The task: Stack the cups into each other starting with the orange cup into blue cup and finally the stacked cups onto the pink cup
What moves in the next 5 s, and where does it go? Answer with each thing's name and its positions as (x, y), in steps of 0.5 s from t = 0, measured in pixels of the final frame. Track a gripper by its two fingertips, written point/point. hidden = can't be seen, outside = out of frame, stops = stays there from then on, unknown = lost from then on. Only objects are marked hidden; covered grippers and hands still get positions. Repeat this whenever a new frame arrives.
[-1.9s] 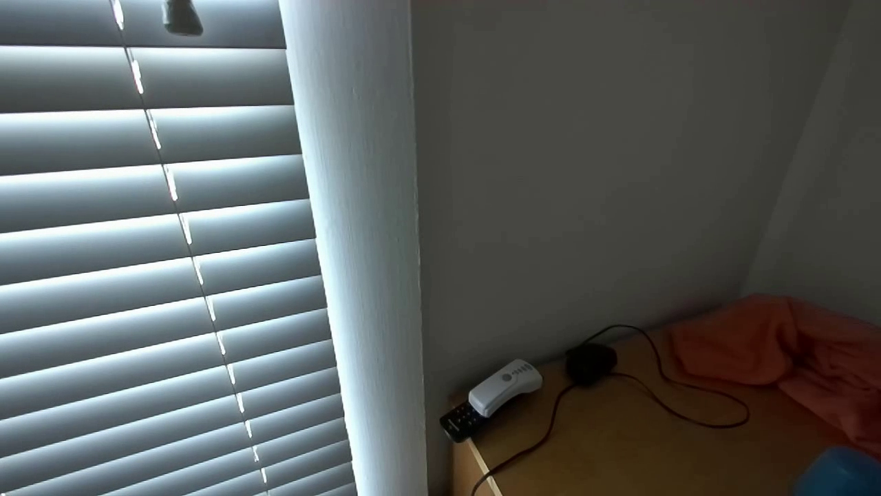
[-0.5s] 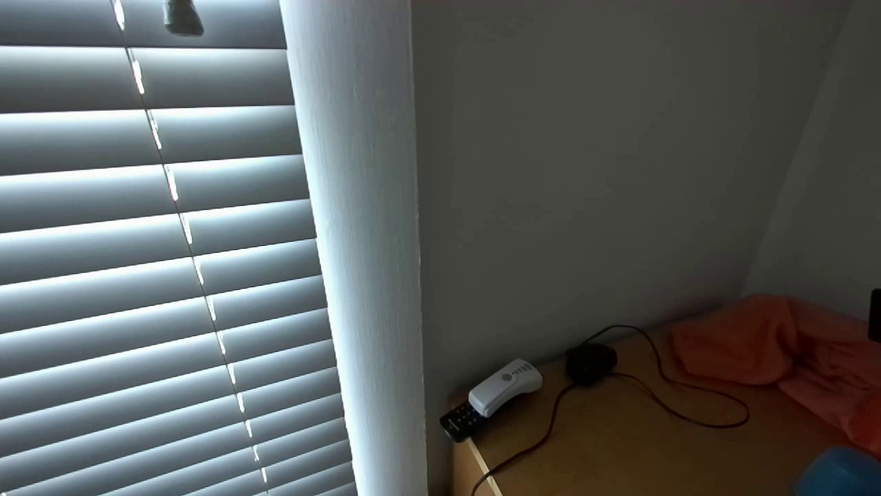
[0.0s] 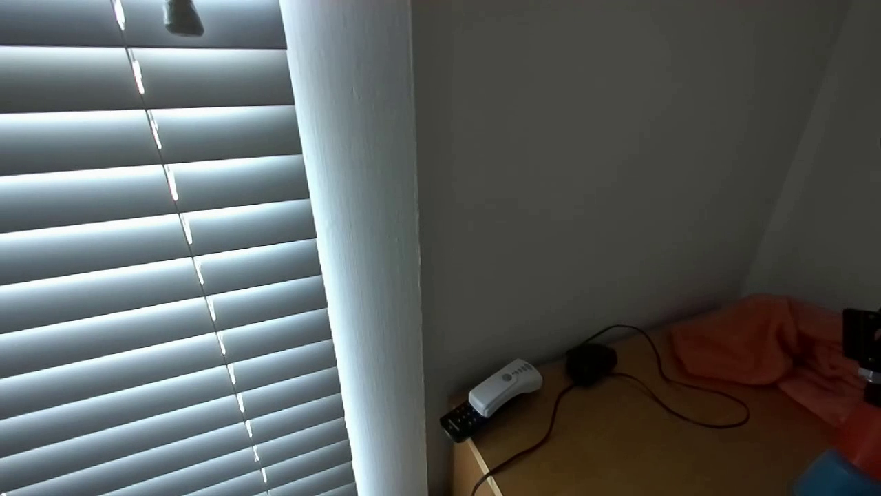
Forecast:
orange cup: (870, 440) (866, 460) (850, 480) (850, 475) (857, 463) (865, 431) (873, 448) (865, 474) (835, 484) (815, 470) (812, 464)
blue cup: (837, 489) (837, 489) hidden hidden (851, 475) (857, 445) (866, 462) (858, 487) hidden (801, 479) (805, 479)
black robot gripper: (873, 402)/(880, 417) (866, 426)/(880, 441) (851, 450)/(880, 465) (851, 444)/(880, 458) (858, 430)/(880, 444) (873, 395)/(880, 409) (880, 411)/(880, 423) (875, 440)/(880, 449) (843, 459)/(880, 465) (818, 446)/(877, 452) (812, 442)/(876, 450)

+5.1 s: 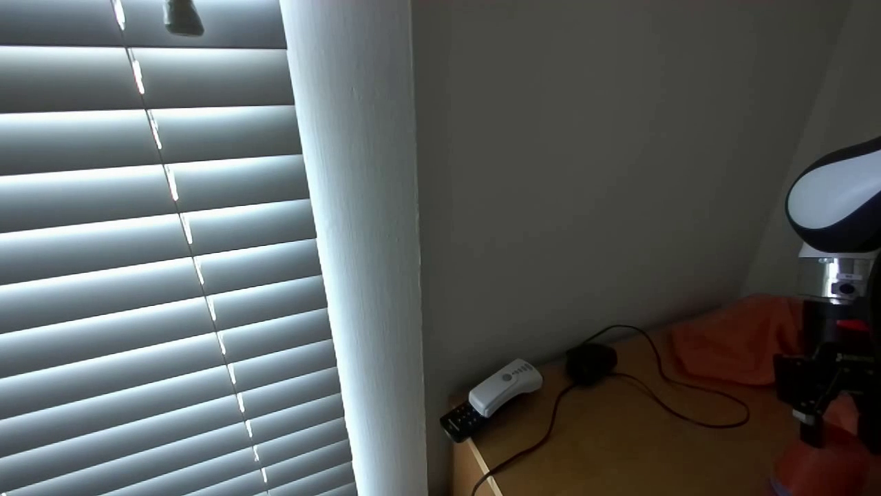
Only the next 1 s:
black robot gripper: (812, 444)/(876, 452) (801, 415)/(880, 426) (827, 348)/(880, 360)

